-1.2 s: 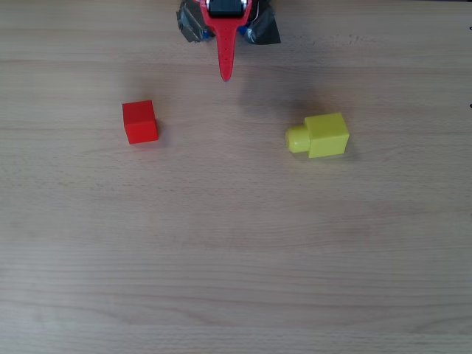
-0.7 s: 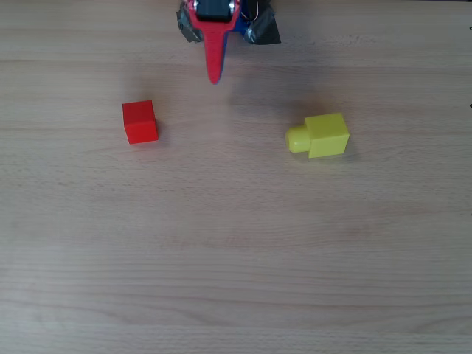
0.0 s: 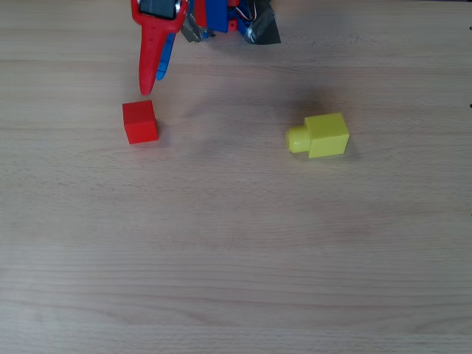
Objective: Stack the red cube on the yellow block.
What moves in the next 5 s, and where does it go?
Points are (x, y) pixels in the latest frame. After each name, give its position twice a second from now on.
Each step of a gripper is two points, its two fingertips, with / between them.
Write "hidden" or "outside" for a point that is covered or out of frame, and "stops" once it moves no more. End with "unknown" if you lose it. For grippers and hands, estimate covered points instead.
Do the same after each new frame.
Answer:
red cube: (140, 122) (140, 122) (138, 131) (140, 137) (140, 137) (140, 137) (140, 137) (158, 121) (216, 112) (302, 99) (333, 112)
red and blue gripper: (145, 94)/(159, 79) (136, 133)/(156, 104) (134, 134)/(146, 118) (187, 122)/(198, 103) (124, 125)/(150, 111) (136, 139)/(158, 111) (131, 151)/(162, 117) (156, 137)/(171, 113) (220, 129)/(225, 102) (317, 118)/(299, 90) (353, 132)/(328, 101)

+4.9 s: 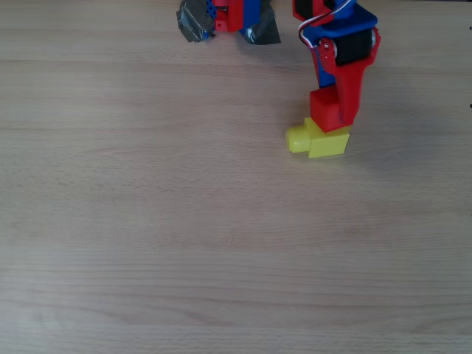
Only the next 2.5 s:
red and blue gripper: (347, 125)/(327, 98) (349, 138)/(318, 104) (287, 95)/(273, 79) (242, 70)/(240, 67) (230, 75)/(229, 73) (222, 78)/(223, 77)

